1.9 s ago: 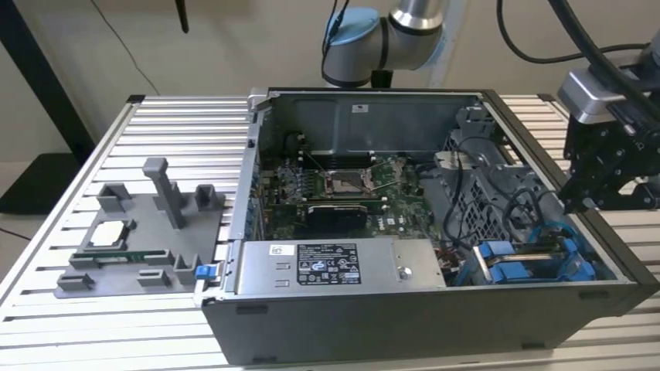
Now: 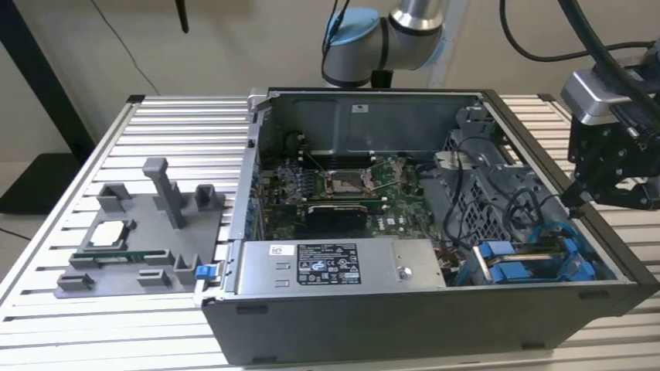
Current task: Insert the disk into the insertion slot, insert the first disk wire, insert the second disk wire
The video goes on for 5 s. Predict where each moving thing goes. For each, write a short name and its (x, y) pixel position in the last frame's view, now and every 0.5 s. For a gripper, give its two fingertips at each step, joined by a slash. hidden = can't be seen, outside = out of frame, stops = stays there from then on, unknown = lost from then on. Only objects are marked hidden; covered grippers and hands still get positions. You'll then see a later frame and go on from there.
gripper: (572, 199)/(572, 199) (562, 167)/(602, 230) (563, 170)/(604, 233) (560, 174)/(600, 237) (571, 210)/(571, 210) (570, 209)/(570, 209) (570, 208)/(570, 208) (571, 208)/(571, 208) (574, 201)/(574, 201) (568, 196)/(568, 196) (561, 192)/(561, 192)

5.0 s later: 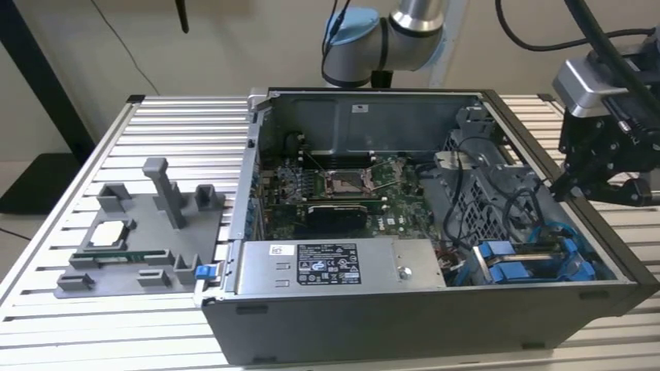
black disk wire: (519, 205) (515, 203) (510, 201) (507, 200) (504, 201) (501, 204) (501, 207) (503, 208) stops
gripper: (561, 192)/(561, 192) (552, 191)/(552, 191) (544, 191)/(544, 191) (534, 191)/(534, 191) (518, 193)/(518, 193) (512, 200)/(512, 200) (516, 212)/(516, 212) (522, 218)/(522, 218) (529, 220)/(529, 220) stops

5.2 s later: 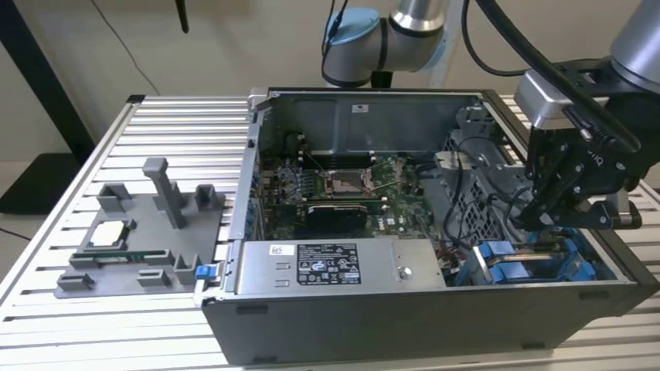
gripper: (532, 222)/(532, 222) (533, 227)/(533, 227) (534, 230)/(534, 230) (533, 231)/(533, 231) (531, 234)/(531, 234) stops

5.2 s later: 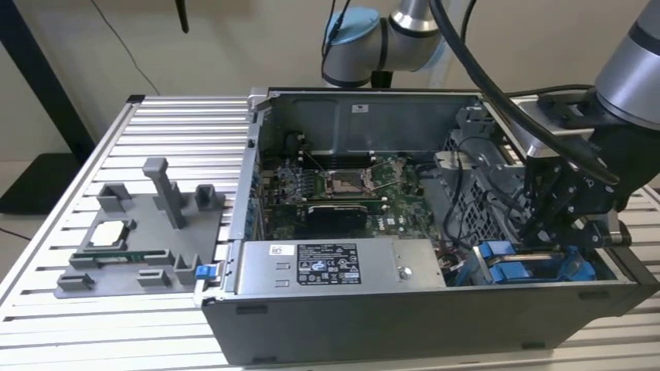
gripper: (531, 238)/(531, 238) (531, 239)/(531, 239) (531, 241)/(531, 241) (528, 240)/(528, 240) (525, 240)/(525, 240) (511, 205)/(549, 266) (514, 200)/(552, 261) stops

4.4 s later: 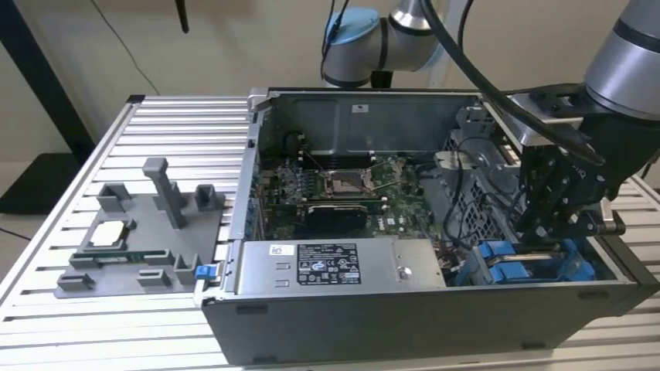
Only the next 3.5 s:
gripper: (516, 199)/(554, 258) (517, 199)/(554, 258) (520, 193)/(559, 252) (528, 179)/(571, 239) (537, 165)/(583, 225) stops

